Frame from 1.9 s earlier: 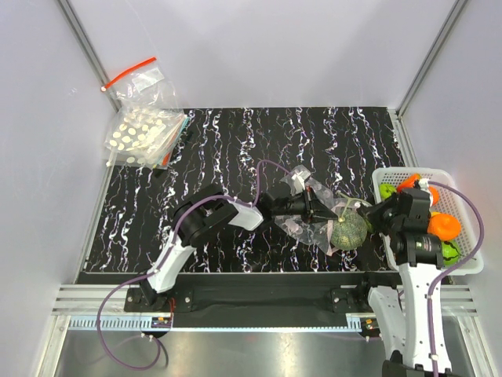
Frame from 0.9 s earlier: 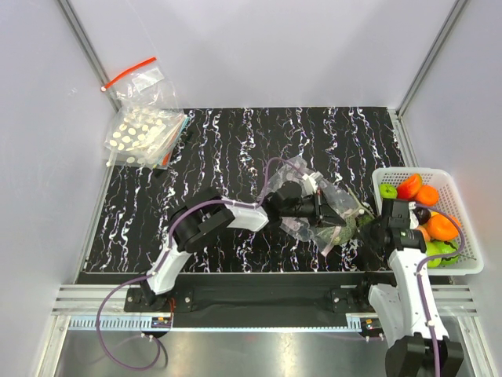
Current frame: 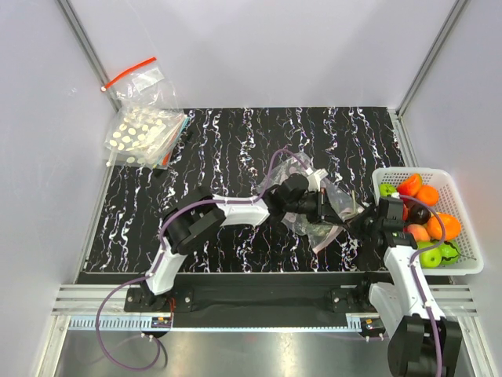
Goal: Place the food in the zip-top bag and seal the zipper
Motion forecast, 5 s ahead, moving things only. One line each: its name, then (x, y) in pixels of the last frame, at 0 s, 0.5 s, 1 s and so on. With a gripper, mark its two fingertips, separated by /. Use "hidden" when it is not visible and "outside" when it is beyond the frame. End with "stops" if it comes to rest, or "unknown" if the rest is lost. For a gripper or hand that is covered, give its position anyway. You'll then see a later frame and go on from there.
clear zip-top bag with pink zipper: (311, 202) (303, 196) (301, 193) (300, 192) (299, 191) (302, 188) (315, 173) (300, 185) (295, 189) (297, 186) (300, 185)
green netted melon: (321, 218) (309, 209) (301, 203) (300, 202) (300, 201) (304, 197) (321, 181) (306, 193) (301, 197) (303, 193) (306, 189)
robot's left gripper: (342, 223)/(342, 223) (332, 209)/(332, 209) (322, 201)/(322, 201) (320, 197)/(320, 197) (319, 196)/(319, 196) (316, 195)/(316, 195) (310, 160)/(310, 160) (313, 178)/(313, 178) (318, 187)/(318, 187) (318, 182)/(318, 182) (317, 180)/(317, 180)
robot's right gripper: (342, 223)/(342, 223) (325, 215)/(325, 215) (324, 205)/(328, 209) (323, 225)/(330, 231) (318, 216)/(326, 223) (326, 206)/(326, 206) (339, 171)/(339, 171) (322, 203)/(322, 203) (306, 207)/(314, 210) (307, 199)/(326, 206) (318, 215)/(331, 223)

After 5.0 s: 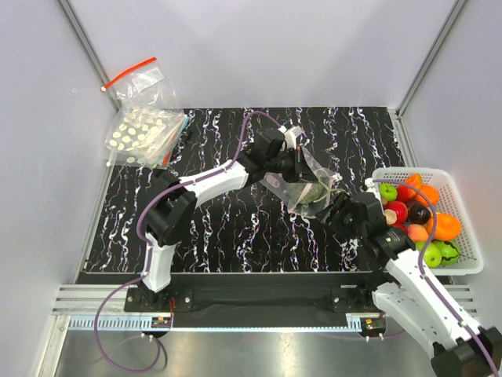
clear zip-top bag with pink zipper: (300, 185) (300, 185) (310, 179) (320, 173) (305, 177) (291, 181) (288, 181) (286, 181) stops
green netted melon: (306, 189) (307, 189) (317, 185) (325, 180) (304, 188) (285, 195) stops
robot's left gripper: (317, 180)/(317, 180) (316, 180)/(316, 180) (311, 173)/(311, 173) (296, 139)/(296, 139) (282, 160)/(282, 160) (278, 158)/(278, 158) (277, 162)/(277, 162) stops
robot's right gripper: (317, 215)/(330, 223) (317, 206)/(326, 214) (328, 188)/(328, 188) (340, 164)/(340, 164) (336, 158)/(336, 158) (326, 174)/(326, 174) (337, 179)/(352, 184) (366, 184)/(387, 196) (404, 185)/(426, 208) (416, 194)/(432, 214) (412, 198)/(428, 218)

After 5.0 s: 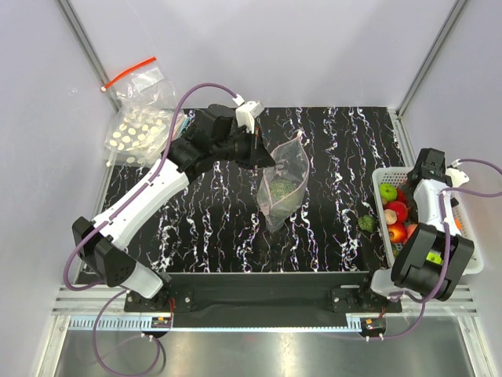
dark purple plum: hidden hidden hidden hidden (294, 160) (291, 188) hidden hidden hidden hidden hidden
robot's right gripper: (411, 198)/(427, 219) (414, 206)/(425, 221) (395, 166)/(409, 180) (335, 147)/(350, 152) (284, 162)/(301, 161) (282, 164)/(307, 163) (344, 150)/(371, 159) (402, 172)/(427, 190) (398, 177)/(421, 193) (397, 177)/(420, 192) (404, 183)/(419, 193)

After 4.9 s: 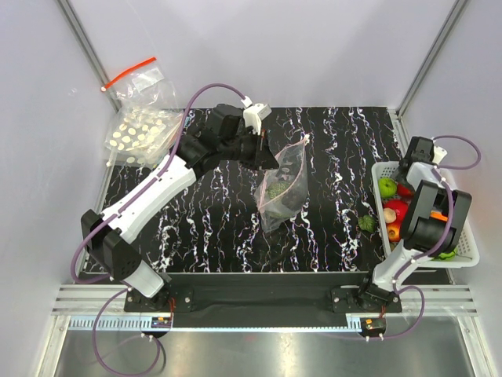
red-orange mango: (408, 186) (411, 170) (382, 151) (341, 141) (302, 150) (275, 182) (270, 194) stops
robot's right gripper: (403, 183)/(417, 192) (416, 163)/(432, 176) (362, 137)/(378, 142) (324, 142)/(338, 142) (282, 151)/(299, 148) (272, 161)/(299, 154) (324, 141)/(355, 144) (396, 187)/(422, 205) (390, 197)/(406, 216) (385, 200)/(397, 218) (387, 206)/(394, 217)

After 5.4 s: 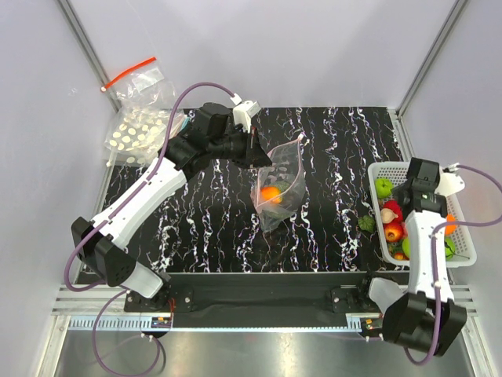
garlic bulb: (387, 215) (387, 214) (387, 214) (380, 203) (355, 165) (316, 154) (281, 163) (274, 172) (271, 176) stops
robot's right gripper: (402, 195)/(408, 205) (390, 199)/(405, 221) (384, 199)/(394, 220) (392, 201)/(397, 212) (381, 147)/(389, 154) (292, 145)/(302, 145) (272, 158)/(299, 153) (293, 147)/(323, 141) (309, 173)/(338, 166) (304, 150)/(321, 142) (296, 155)/(303, 142)

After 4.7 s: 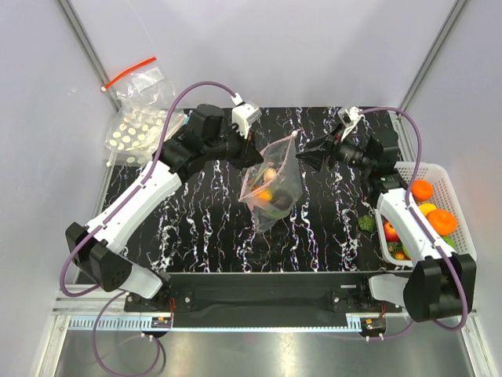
clear zip-top bag with pink zipper: (273, 185) (273, 185) (274, 185) (274, 185) (274, 186) (274, 186) (274, 187) (271, 185) (276, 185) (272, 201) (276, 203)
green netted melon: (276, 201) (276, 201) (276, 201) (276, 201) (276, 201) (277, 201) (277, 201) (278, 201) (292, 200) (284, 223) (285, 225)
dark purple plum: (282, 200) (282, 200) (282, 200) (282, 200) (282, 201) (283, 202) (283, 203) (278, 203) (275, 204) (266, 218) (267, 215)
garlic bulb: (270, 174) (270, 175) (270, 175) (270, 176) (270, 176) (271, 176) (271, 177) (274, 175) (293, 175) (292, 199) (297, 203)
robot's left gripper: (262, 159)/(263, 159) (262, 159)/(263, 159) (263, 161)/(264, 162) (264, 162)/(265, 163) (264, 162)/(265, 163) (265, 164)/(266, 165) (267, 162)/(268, 162) (260, 154)/(265, 158) (256, 145)/(270, 156) (258, 133)/(271, 152) (285, 152)/(293, 180)
robot's right gripper: (297, 154)/(307, 144) (296, 155)/(301, 141) (295, 150)/(297, 137) (294, 142)/(294, 142) (294, 150)/(296, 138) (298, 152)/(298, 136) (293, 152)/(290, 138) (291, 151)/(291, 151) (286, 159)/(286, 159) (298, 178)/(298, 178) (302, 182)/(302, 182)

